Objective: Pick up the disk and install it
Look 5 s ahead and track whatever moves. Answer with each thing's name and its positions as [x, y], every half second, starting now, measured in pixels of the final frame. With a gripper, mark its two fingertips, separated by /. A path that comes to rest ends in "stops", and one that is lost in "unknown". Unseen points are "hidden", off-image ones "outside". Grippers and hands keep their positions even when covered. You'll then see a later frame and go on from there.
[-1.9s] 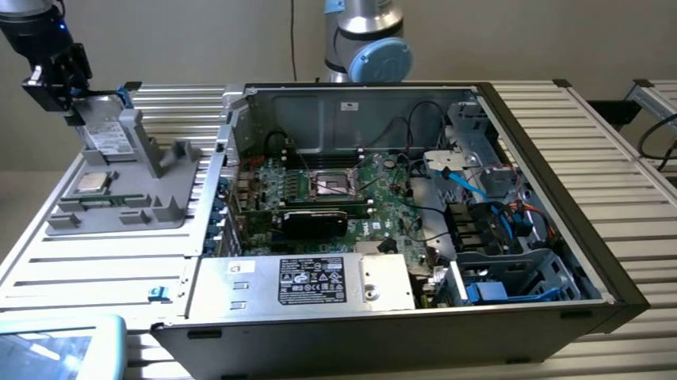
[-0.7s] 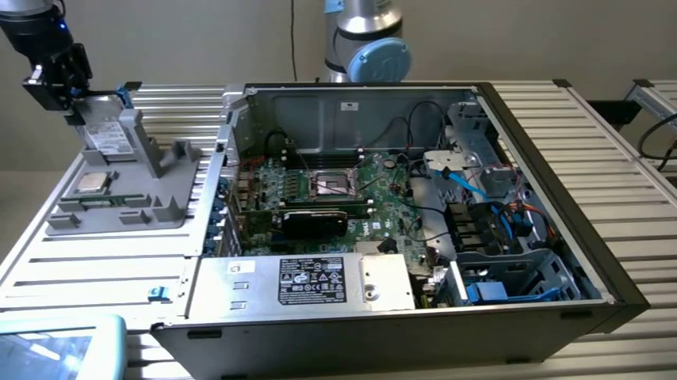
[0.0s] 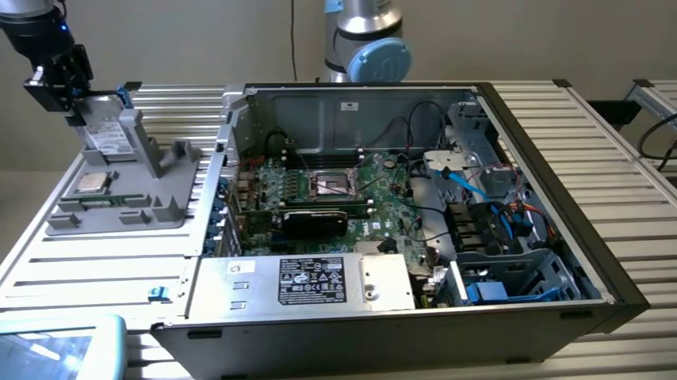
hard disk in blue caddy: [110, 128] [110, 128] [110, 128] [110, 128] [110, 128] [110, 128] [110, 128] [109, 125] [106, 119] [102, 111] [96, 100]
gripper: [92, 110]/[81, 126] [93, 110]/[82, 126] [93, 110]/[82, 126] [93, 110]/[82, 126] [94, 111]/[83, 127] [92, 116]/[86, 125] [92, 116]/[86, 125] [90, 112]/[84, 121] [89, 108]/[83, 118] [84, 99]/[77, 108] [78, 90]/[71, 99]

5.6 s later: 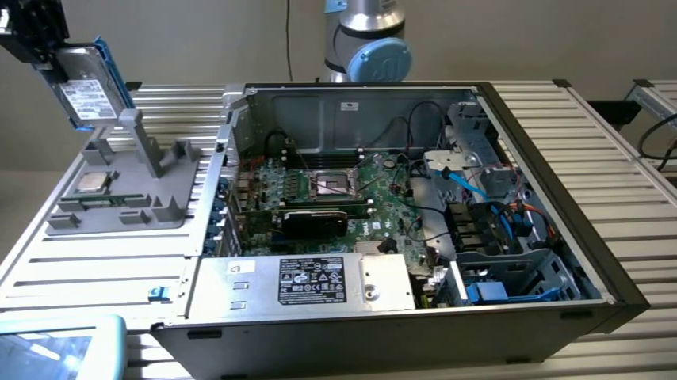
hard disk in blue caddy: [89, 85] [81, 72] [73, 58] [68, 46] [69, 37] [71, 29] [78, 21] [87, 16] [95, 14] [103, 14] [110, 16]
gripper: [70, 75]/[62, 84] [62, 62]/[54, 71] [54, 48]/[46, 57] [48, 34]/[39, 42] [49, 24]/[40, 32] [53, 17]/[44, 25] [59, 9]/[50, 17] [66, 2]/[57, 9] outside/[66, 6] outside/[72, 6] [83, 1]/[75, 9]

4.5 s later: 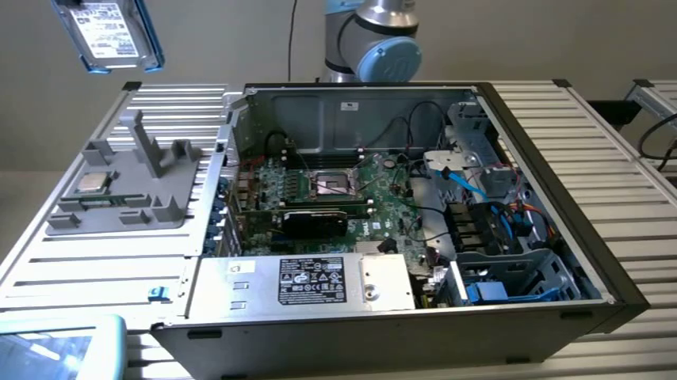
hard disk in blue caddy: [103, 14] [110, 16] [118, 18] [134, 19] [150, 20] [165, 22] [175, 24] [186, 26] [201, 27] [215, 30] [227, 33]
gripper: outside/[72, 6] [83, 1]/[75, 9] [94, 4]/[86, 12] [110, 5]/[102, 14] [128, 5]/[121, 14] [142, 7]/[135, 15] [149, 9]/[143, 18] [161, 11]/[155, 20] [176, 13]/[171, 22] [193, 14]/[188, 24] [205, 17]/[201, 27]

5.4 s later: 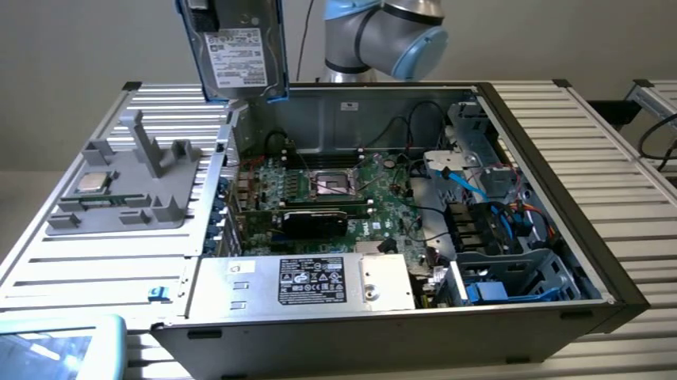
hard disk in blue caddy: [237, 36] [250, 39] [268, 41] [287, 42] [307, 42] [326, 43] [344, 43] [363, 43] [370, 45] [377, 43] [383, 39]
gripper: [212, 21]/[208, 31] [223, 25]/[219, 36] [241, 27]/[239, 38] [261, 28]/[260, 39] [281, 28]/[281, 39] [301, 28]/[302, 39] [321, 28]/[322, 39] [336, 29]/[338, 39] [345, 31]/[348, 42] [349, 27]/[352, 38] [355, 21]/[358, 32]

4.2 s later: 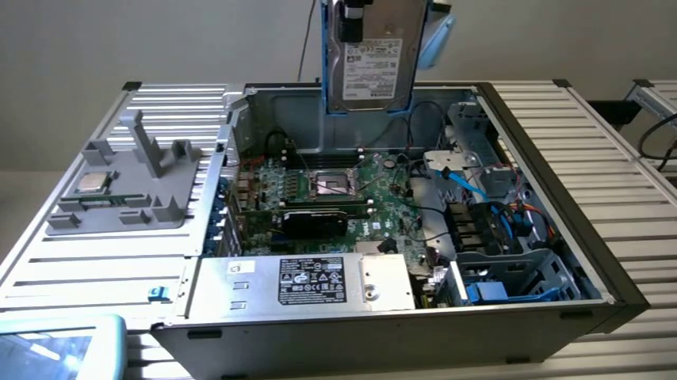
hard disk in blue caddy: [373, 45] [379, 41] [387, 38] [397, 37] [407, 41] [422, 45] [436, 50] [445, 55] [459, 60] [473, 64] [486, 70]
gripper: [346, 30]/[349, 41] [351, 25]/[354, 35] [358, 19]/[362, 30] [366, 16]/[371, 27] [374, 21]/[380, 32] [392, 25]/[398, 38] [402, 27]/[409, 40] [409, 32]/[417, 46] [423, 36]/[432, 51] [435, 41]/[445, 55] [447, 46]/[459, 61]

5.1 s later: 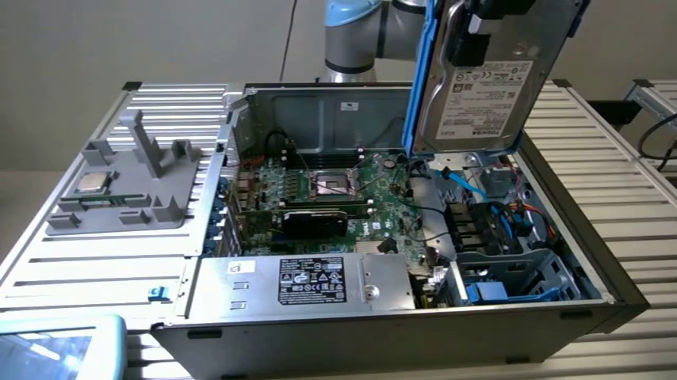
hard disk in blue caddy: [489, 71] [507, 76] [525, 82] [543, 89] [561, 95] [579, 101] [585, 104] [592, 107] [599, 110] [604, 112] [604, 112]
gripper: [451, 47]/[463, 62] [470, 52]/[484, 68] [483, 58]/[498, 75] [500, 64]/[517, 83] [519, 70]/[537, 90] [534, 76]/[555, 96] [545, 80]/[567, 101] [557, 83]/[580, 104] [563, 86]/[586, 108] stops

